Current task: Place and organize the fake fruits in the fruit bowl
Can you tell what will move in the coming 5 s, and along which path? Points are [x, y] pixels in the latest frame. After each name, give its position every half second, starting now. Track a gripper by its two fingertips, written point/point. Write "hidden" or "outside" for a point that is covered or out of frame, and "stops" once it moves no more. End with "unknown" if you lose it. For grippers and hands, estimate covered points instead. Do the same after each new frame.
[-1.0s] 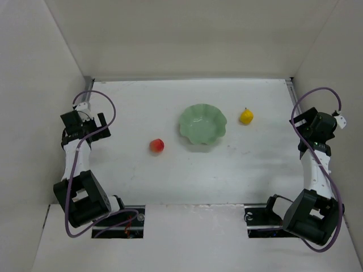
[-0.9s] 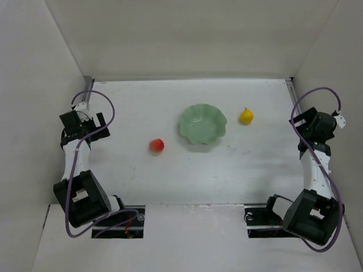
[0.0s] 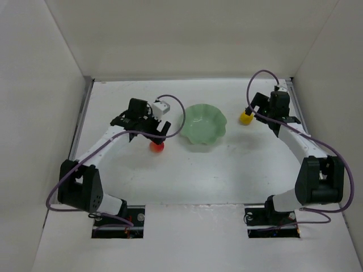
red peach: [157, 146] [157, 146] hidden hidden hidden [201, 117] stops
yellow pear: [246, 117] [246, 117] [246, 117] [246, 117] [246, 117] [246, 117] [243, 115] [218, 119] [205, 128] stops
robot's left gripper: [150, 127]/[165, 138] [154, 145]/[161, 151] [168, 113]/[177, 122] [197, 120]/[204, 130] [193, 106]/[205, 121] [128, 99]/[147, 106] [115, 105]/[135, 108] [115, 106]/[135, 109] [115, 107]/[135, 110] [110, 113]/[130, 115] [105, 117]/[125, 118]
robot's right gripper: [247, 110]/[263, 117] [247, 115]/[263, 123] [248, 115]/[264, 123] [253, 117]/[267, 128] [249, 114]/[263, 124] [240, 109]/[255, 117] [245, 116]/[254, 120] [212, 110]/[223, 111] [195, 126]/[213, 125] [259, 103]/[276, 113] [282, 122]/[294, 137]

